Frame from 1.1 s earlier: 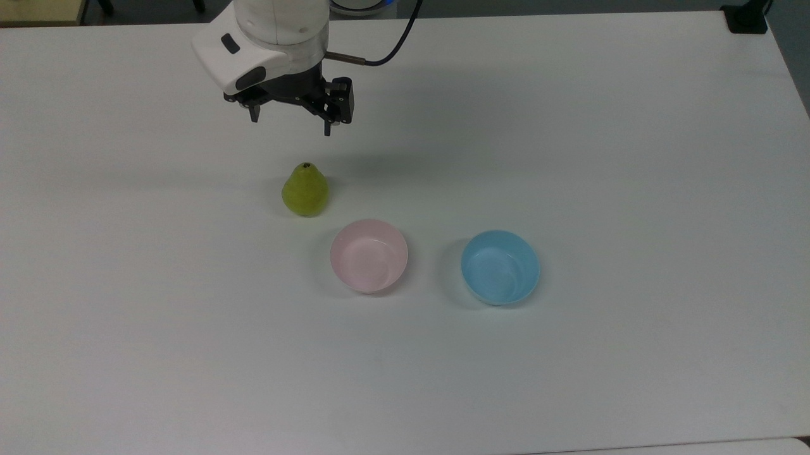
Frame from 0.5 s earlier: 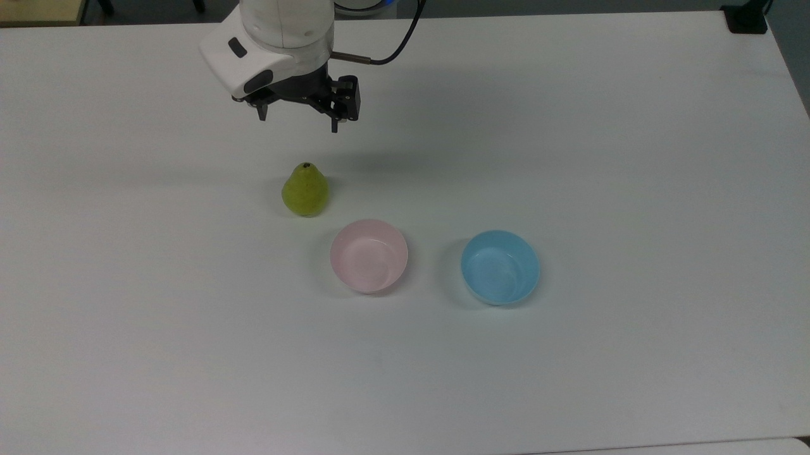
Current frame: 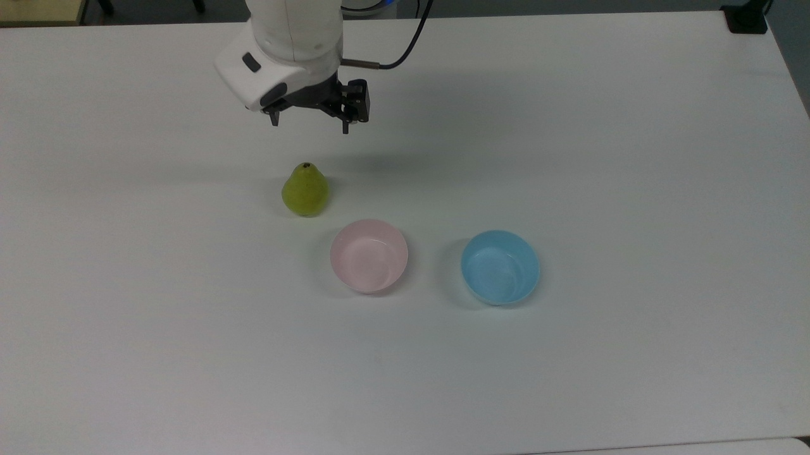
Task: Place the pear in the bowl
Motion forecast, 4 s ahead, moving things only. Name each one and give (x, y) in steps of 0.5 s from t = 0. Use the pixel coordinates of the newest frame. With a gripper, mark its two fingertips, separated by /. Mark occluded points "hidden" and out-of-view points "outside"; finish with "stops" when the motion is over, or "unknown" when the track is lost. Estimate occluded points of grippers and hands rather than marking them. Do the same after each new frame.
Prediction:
green pear: (305, 191) (305, 191) (307, 190) (312, 182) (315, 167) (340, 198) (376, 250) (383, 263) (383, 263)
gripper: (281, 122)/(344, 130) (282, 164)/(339, 168) (287, 193)/(340, 195) (291, 195)/(333, 196) (294, 174)/(342, 175) (325, 221)/(373, 228) (360, 263)/(404, 271) (350, 263)/(407, 273) (302, 185)/(365, 199)

